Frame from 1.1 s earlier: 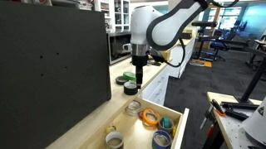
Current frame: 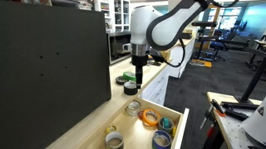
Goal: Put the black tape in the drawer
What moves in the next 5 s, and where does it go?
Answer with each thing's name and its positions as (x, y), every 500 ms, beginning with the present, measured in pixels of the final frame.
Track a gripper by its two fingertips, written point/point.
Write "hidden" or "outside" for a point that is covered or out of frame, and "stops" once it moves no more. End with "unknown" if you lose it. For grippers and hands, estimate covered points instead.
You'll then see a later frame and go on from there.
wide black tape roll: (130, 88) (130, 88) (130, 88) (130, 88) (132, 88) (137, 84) (144, 85) (143, 93) (136, 105) (129, 117) (133, 123)
gripper: (138, 79)/(138, 88) (136, 79)/(137, 88) (132, 84)/(134, 93) (129, 87)/(131, 95) (129, 89)/(130, 93) (136, 89)/(136, 89) (150, 84)/(150, 85) (154, 104)/(155, 105) (145, 120)/(146, 121) (131, 123)/(132, 124) (134, 122)/(135, 123)

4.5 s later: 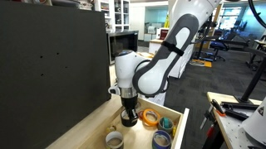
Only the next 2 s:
wide black tape roll: (129, 118) (133, 123) (138, 128) (142, 132) (142, 132)
gripper: (132, 123)/(132, 124) (135, 122)/(135, 123) (140, 124)/(143, 127) (143, 119)/(149, 128) (144, 111)/(153, 122)

